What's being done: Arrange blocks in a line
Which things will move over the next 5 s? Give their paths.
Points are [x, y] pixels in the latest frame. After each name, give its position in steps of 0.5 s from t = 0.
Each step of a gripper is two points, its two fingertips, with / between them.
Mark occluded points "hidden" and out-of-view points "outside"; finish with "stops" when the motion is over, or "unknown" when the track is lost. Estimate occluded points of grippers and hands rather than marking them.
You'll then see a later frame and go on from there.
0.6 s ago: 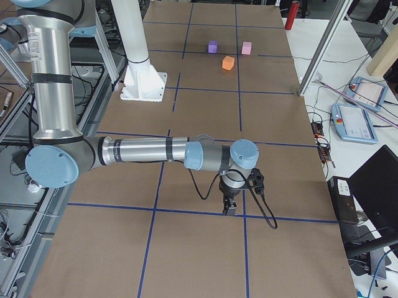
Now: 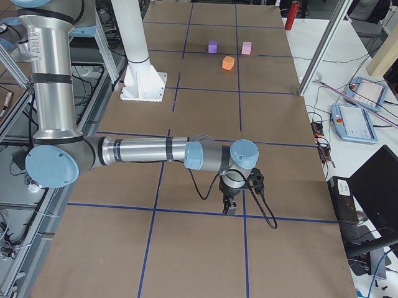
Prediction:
orange block: [228, 63] [228, 63] [228, 63] [228, 63] [229, 62] [229, 61] [230, 60] [231, 55] [231, 49] stops
right gripper: outside outside outside [234, 46]/[240, 42] [230, 59]/[235, 54] [229, 60]/[234, 56] [229, 60]/[233, 57] [229, 57]/[232, 54] [230, 50]/[232, 47] [232, 44]/[234, 41] [238, 35]/[240, 31]

